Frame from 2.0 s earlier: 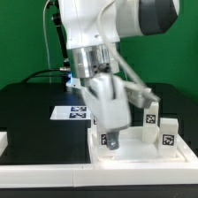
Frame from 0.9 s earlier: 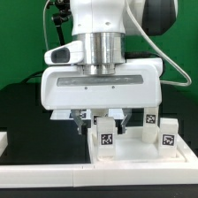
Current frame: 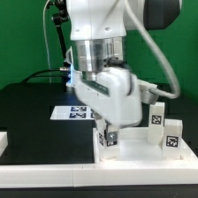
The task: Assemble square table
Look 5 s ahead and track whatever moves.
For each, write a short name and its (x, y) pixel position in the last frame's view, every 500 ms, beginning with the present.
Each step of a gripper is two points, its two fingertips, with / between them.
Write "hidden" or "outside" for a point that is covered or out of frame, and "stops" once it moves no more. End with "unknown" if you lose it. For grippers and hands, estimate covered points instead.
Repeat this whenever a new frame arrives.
gripper: (104, 133)/(110, 139) (107, 131)/(111, 142) (95, 131)/(120, 139) (93, 132)/(129, 136) (95, 132)/(128, 137) (99, 130)/(127, 139) (102, 132)/(119, 137) (103, 132)/(114, 139) (112, 132)/(113, 140) (105, 131)/(127, 140) (102, 132)/(128, 140)

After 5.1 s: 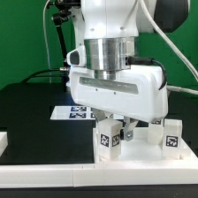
gripper: (106, 133)/(124, 139) (112, 133)/(116, 139) (114, 134)/(113, 139) (105, 134)/(126, 142) (91, 137)/(126, 139) (96, 137)/(121, 140) (103, 137)/(115, 140) (108, 135)/(110, 141) (111, 135)/(110, 142) (101, 133)/(121, 141) (91, 137)/(126, 139)

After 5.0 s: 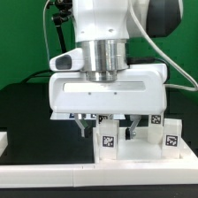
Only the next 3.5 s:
gripper: (91, 137)/(126, 139) (101, 138)/(117, 139) (102, 136)/(112, 140) (109, 135)/(109, 140) (109, 136)/(105, 142) (111, 134)/(103, 144) (122, 94)/(112, 100) (130, 88)/(123, 95)

